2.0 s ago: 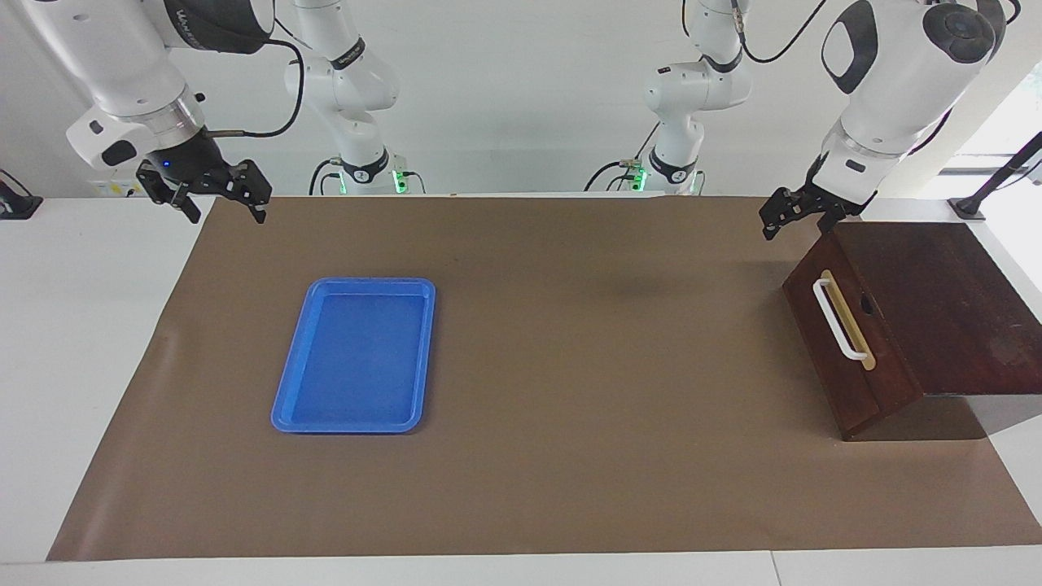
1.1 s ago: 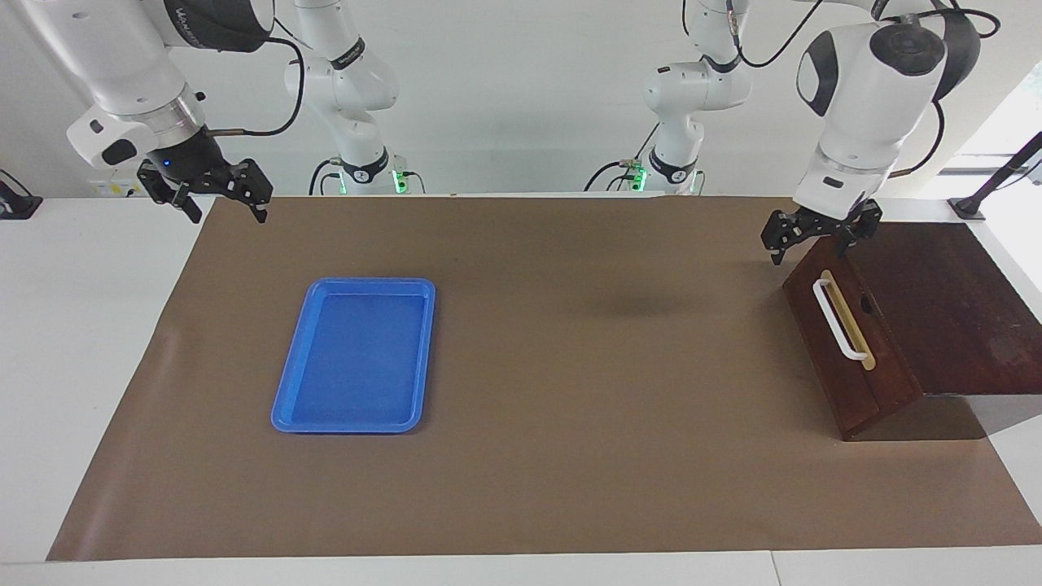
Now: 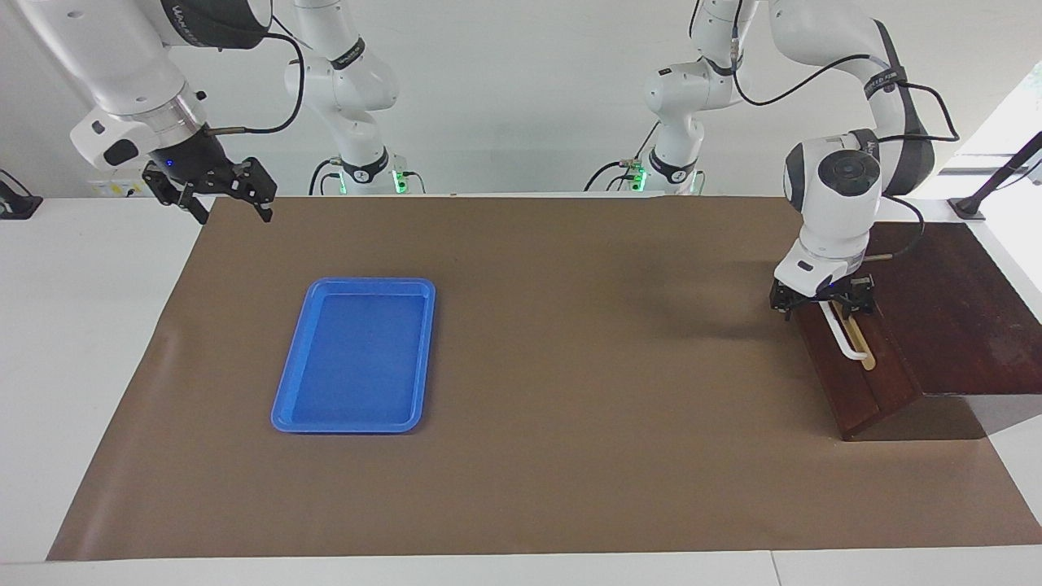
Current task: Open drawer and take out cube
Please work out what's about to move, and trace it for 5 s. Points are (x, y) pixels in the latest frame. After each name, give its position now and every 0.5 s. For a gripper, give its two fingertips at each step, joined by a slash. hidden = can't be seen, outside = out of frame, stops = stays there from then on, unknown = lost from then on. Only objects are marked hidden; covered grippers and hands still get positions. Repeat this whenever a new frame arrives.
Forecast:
yellow cube: hidden hidden (812, 317) (812, 317) (812, 317) (813, 318) (815, 319) (803, 308) (730, 288) (596, 274) (533, 274)
wooden drawer with white handle: (897, 326) (886, 326) (820, 327) stops
robot's left gripper: (787, 319)/(841, 318) (757, 325)/(809, 325) (704, 324)/(754, 324) (708, 316)/(761, 313) (823, 318)/(870, 303) (803, 329)/(844, 313) (803, 329)/(831, 315) (820, 317)/(843, 305) (717, 300)/(729, 280) (586, 284)/(583, 261) (545, 293)/(538, 271)
robot's right gripper: (206, 220)/(265, 218) (205, 220)/(265, 218) (205, 220)/(265, 218) (204, 219)/(264, 218) (204, 219)/(264, 218) (204, 219)/(263, 218) (204, 219)/(263, 218) (232, 220)/(284, 225) (338, 241)/(369, 262) (455, 277)/(472, 310) (480, 273)/(493, 309)

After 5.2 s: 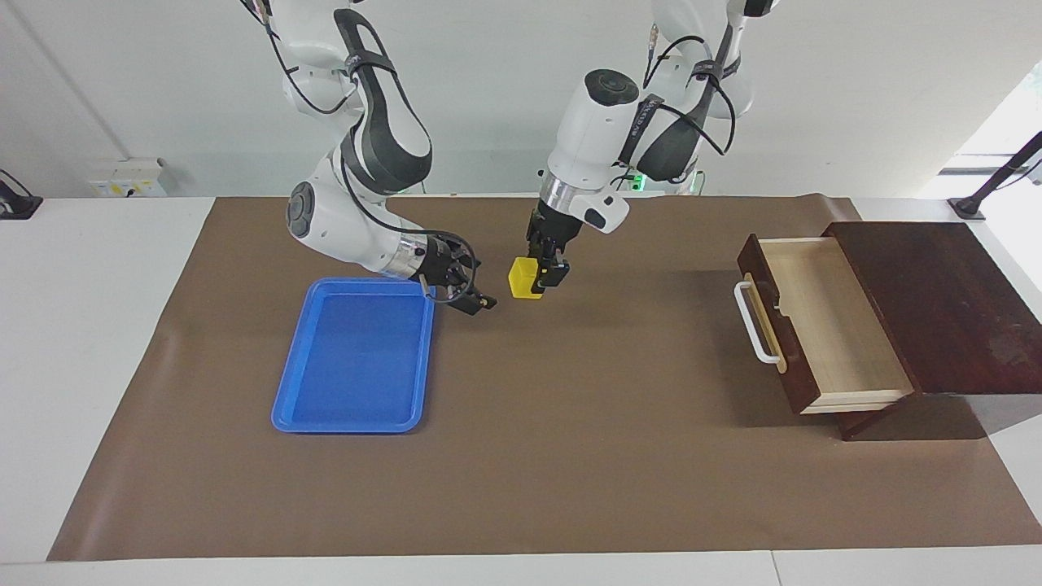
yellow cube: (526, 278) (522, 280) (519, 280) (518, 280) (518, 278) (518, 278) (517, 280) (494, 289) (410, 319) (366, 351) (364, 352)
wooden drawer with white handle: (819, 327) (819, 327) (819, 327) (819, 327) (819, 327) (819, 327) (819, 327) (819, 327) (836, 327) (891, 326) (897, 326)
robot's left gripper: (536, 294)/(529, 272) (534, 296)/(527, 275) (529, 295)/(523, 274) (528, 294)/(522, 273) (528, 294)/(522, 274) (528, 295)/(522, 274) (528, 295)/(522, 274) (603, 317)/(590, 279) (777, 347)/(757, 306) (885, 346)/(858, 307) (855, 345)/(841, 305)
robot's right gripper: (478, 268)/(492, 304) (493, 262)/(508, 297) (493, 268)/(506, 303) (503, 266)/(516, 301) (505, 266)/(517, 301) (511, 275)/(519, 298) (512, 278)/(519, 298) (487, 288)/(492, 310) (404, 313)/(400, 338) (367, 344)/(361, 370) (374, 351)/(371, 376)

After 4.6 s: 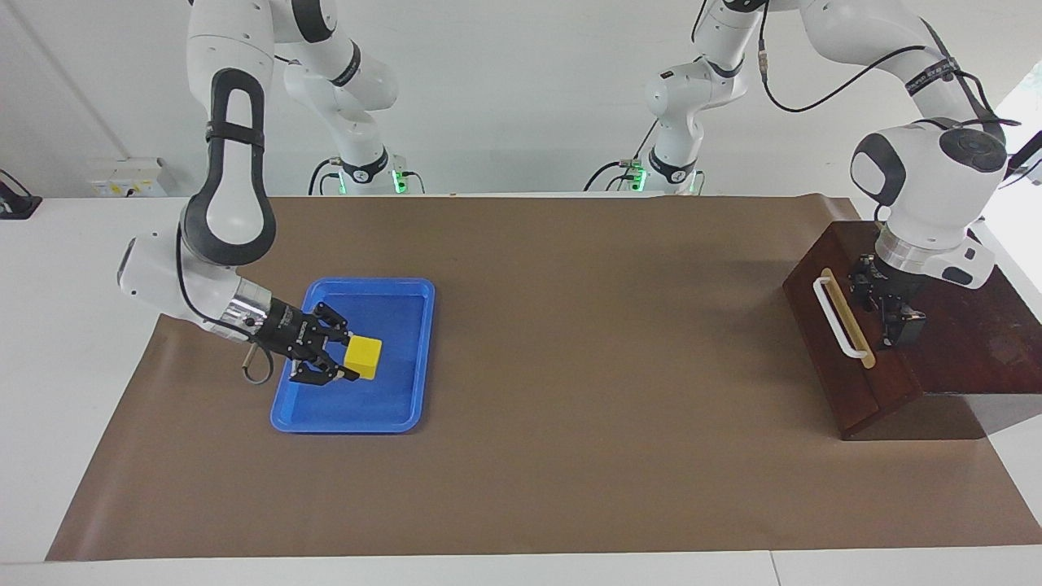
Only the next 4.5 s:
robot's left gripper: (886, 345)/(859, 306) (841, 339)/(833, 298) (745, 256)/(784, 232) (737, 239)/(783, 226) (740, 235)/(787, 223) (743, 231)/(790, 219) (752, 223)/(798, 211) stops
robot's right gripper: (365, 350)/(359, 375) (372, 350)/(370, 374) (368, 336)/(367, 358) (363, 335)/(363, 356) (361, 330)/(360, 362) (344, 322)/(347, 356) (276, 273)/(304, 294) (199, 252)/(257, 249) (203, 225)/(261, 218) (190, 221)/(251, 216)

